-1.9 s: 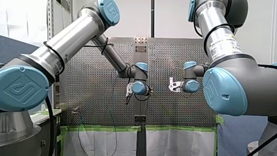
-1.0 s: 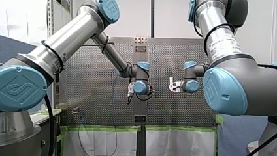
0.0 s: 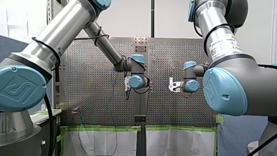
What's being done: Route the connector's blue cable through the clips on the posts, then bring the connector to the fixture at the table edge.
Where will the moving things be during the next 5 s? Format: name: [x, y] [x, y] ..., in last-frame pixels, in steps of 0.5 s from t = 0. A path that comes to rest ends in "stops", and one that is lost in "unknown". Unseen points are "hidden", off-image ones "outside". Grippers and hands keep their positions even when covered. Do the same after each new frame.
thin blue cable: [112, 107] [112, 107] [112, 107] [112, 107] [112, 107] [112, 107] [112, 106] [113, 105] [114, 100] [115, 95] [116, 93]
robot's left gripper: [147, 82] [142, 74] [137, 69] [133, 64] [129, 73] [123, 86] [118, 92] [113, 96] stops
robot's right gripper: [179, 87] [180, 87] [179, 87] [179, 87] [178, 88] [178, 88] [179, 87] [184, 83] [189, 71] [197, 60] [205, 62]

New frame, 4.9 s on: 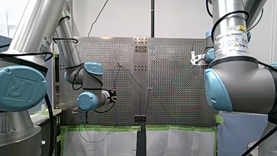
robot's right gripper: [204, 62] [206, 63] [207, 64] [207, 63] [207, 65] [209, 65] [207, 66] stops

